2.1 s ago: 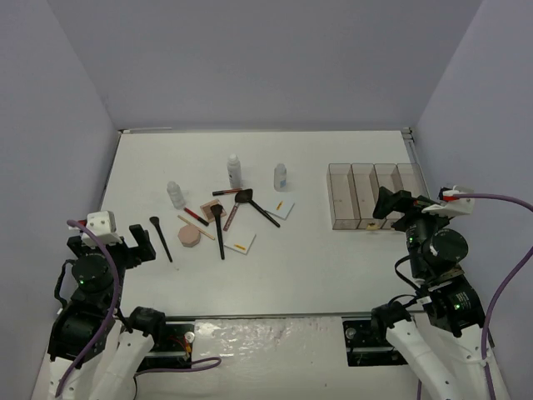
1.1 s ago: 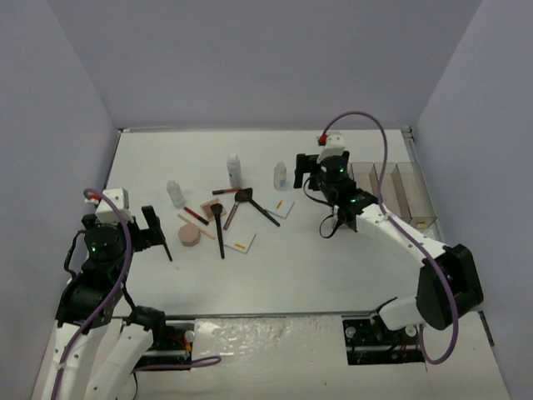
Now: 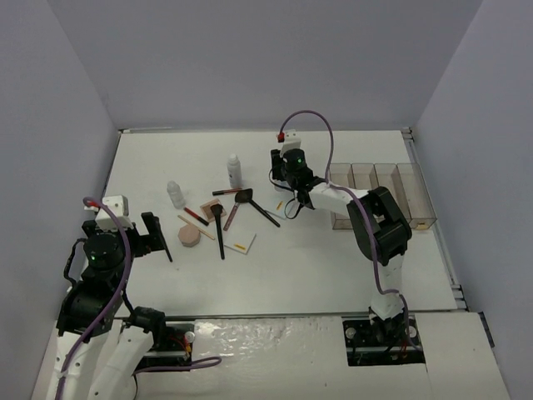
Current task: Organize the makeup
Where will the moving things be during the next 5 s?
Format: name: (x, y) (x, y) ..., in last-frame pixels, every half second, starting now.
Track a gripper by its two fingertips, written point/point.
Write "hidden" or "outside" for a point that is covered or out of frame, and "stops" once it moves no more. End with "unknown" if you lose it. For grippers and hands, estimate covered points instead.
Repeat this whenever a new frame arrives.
clear bottle with blue label: (280, 177) (288, 178) hidden hidden hidden hidden (409, 168) (411, 169) stops
tall white bottle: (234, 171) (234, 171) (234, 171) (234, 171) (234, 171) (234, 171) (234, 171) (234, 171) (234, 171) (234, 171) (271, 156)
robot's right gripper: (274, 164)/(282, 163) (290, 151)/(295, 150) (409, 127)/(415, 129) (423, 152)/(428, 155) (419, 159)/(424, 161) (410, 157)/(421, 161) (339, 119)/(368, 119) (248, 153)/(268, 139) (223, 168)/(240, 154) (227, 167)/(235, 160) (233, 162)/(241, 157)

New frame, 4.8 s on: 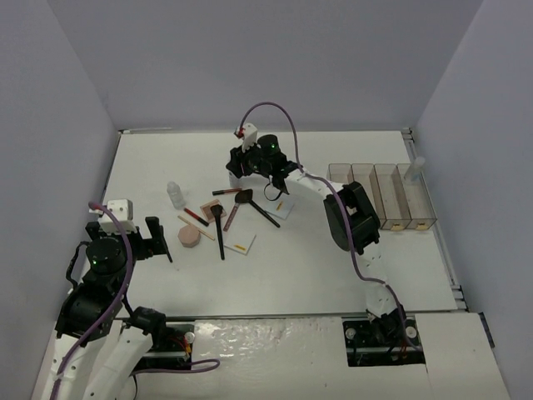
tall white bottle: (234, 171) (312, 140) hidden hidden hidden hidden hidden hidden (417, 181) stops
robot's left gripper: (127, 229)/(162, 225) (127, 229)/(161, 225) (126, 229)/(160, 226) (127, 229)/(162, 227) (129, 229)/(164, 227) (129, 229)/(164, 226) (133, 226)/(167, 224) (168, 216)/(194, 208) (168, 210)/(191, 202) (174, 196)/(187, 191) (186, 180)/(195, 178)
robot's right gripper: (227, 165)/(234, 160) (283, 134)/(293, 131) (416, 134)/(427, 139) (430, 166)/(440, 173) (417, 171)/(426, 176) (411, 168)/(430, 178) (411, 154)/(437, 171) (387, 163)/(415, 177) (352, 175)/(380, 182) (348, 175)/(376, 181) (332, 178)/(359, 177)

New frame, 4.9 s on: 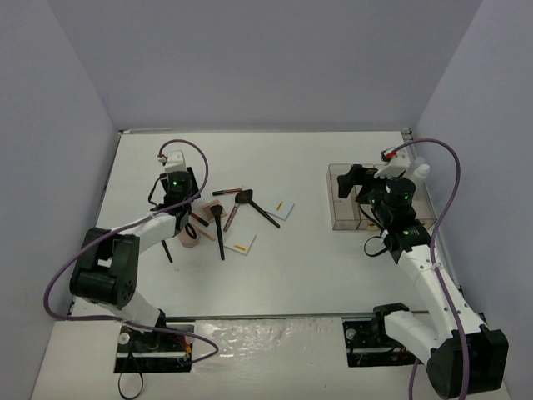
clear plastic bottle: hidden (245, 189) (256, 203) (259, 207) (267, 204) (298, 196) hidden hidden hidden hidden hidden
robot's left gripper: (182, 186)/(191, 184) (243, 186)/(251, 192) (257, 203)/(262, 211) (261, 208)/(265, 216) (260, 211)/(264, 219) (233, 192)/(256, 209) (164, 205)/(198, 211) (143, 218)/(178, 219) (141, 218)/(175, 218) stops
robot's right gripper: (338, 177)/(365, 178) (276, 196)/(294, 178) (261, 195)/(270, 181) (250, 203)/(257, 188) (246, 204)/(248, 198) (287, 179)/(292, 176) (392, 186)/(399, 189) (436, 179)/(441, 183) (436, 174)/(441, 178) (430, 187)/(435, 190) (424, 182)/(444, 195)

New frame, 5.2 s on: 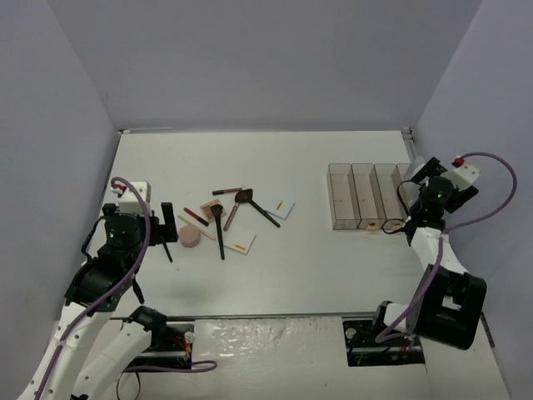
bluish-white square pad packet: (281, 208) (281, 208) (281, 208) (281, 208) (281, 208) (282, 204) hidden hidden hidden hidden (387, 187)
robot's right gripper: (431, 170)/(454, 187) (352, 154)/(380, 158) (286, 203)/(307, 192) (280, 215)/(295, 200) (274, 219)/(286, 201) (282, 210)/(293, 196) (342, 164)/(362, 156) (381, 171)/(401, 166) (391, 179)/(411, 175) (381, 180)/(407, 176) (298, 175)/(322, 166)

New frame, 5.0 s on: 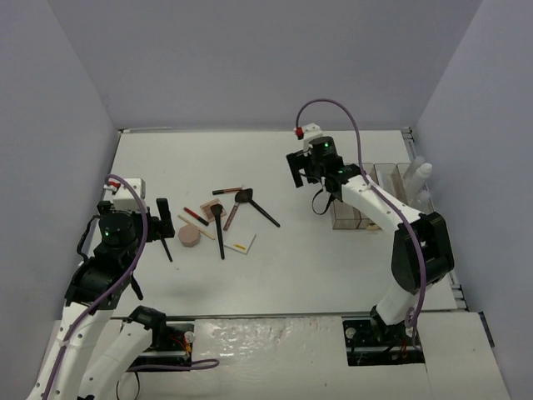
white square pad packet: (241, 242) (241, 242) (241, 242) (239, 244) hidden hidden hidden (393, 206) stops
robot's left gripper: (134, 214)/(169, 212) (133, 214)/(167, 212) (134, 215)/(168, 213) (135, 215)/(169, 213) (134, 216)/(167, 213) (134, 215)/(168, 214) (135, 216)/(169, 214) (136, 216)/(170, 214) (138, 216)/(171, 215) (158, 224)/(188, 220) (176, 236)/(202, 229)
robot's right gripper: (298, 175)/(321, 166) (240, 249)/(252, 228) (233, 257)/(244, 234) (236, 252)/(245, 235) (310, 179)/(329, 169) (385, 172)/(406, 169) (388, 182)/(410, 180) (378, 176)/(406, 174) (313, 163)/(342, 156) (261, 220)/(283, 205) (280, 217)/(303, 203)

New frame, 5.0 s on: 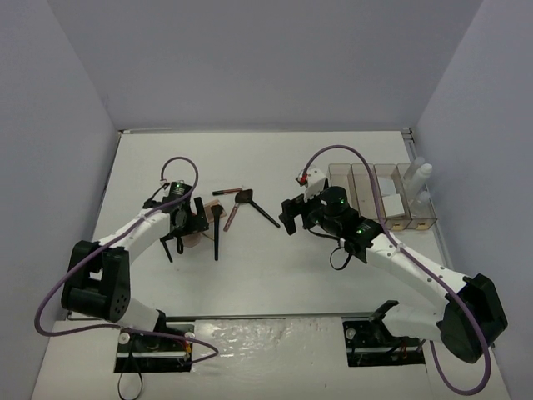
round pink powder puff: (189, 236) (190, 236) (196, 238) hidden hidden hidden (315, 183) hidden hidden hidden hidden
robot's left gripper: (175, 236)/(202, 229) (180, 239)/(201, 234) (201, 226)/(220, 227) (242, 206)/(257, 219) (258, 203)/(269, 221) (260, 199)/(271, 217) (242, 199)/(265, 219) (156, 198)/(189, 199) (150, 213)/(182, 213) (152, 214)/(184, 213) (163, 216)/(193, 216)
robot's right gripper: (279, 218)/(302, 203) (279, 219)/(302, 206) (276, 222)/(298, 208) (267, 196)/(281, 185) (253, 215)/(266, 205) (256, 212)/(260, 209) (305, 186)/(311, 186) (383, 190)/(390, 192) (396, 185)/(402, 187) (379, 176)/(401, 182) (352, 153)/(379, 157)

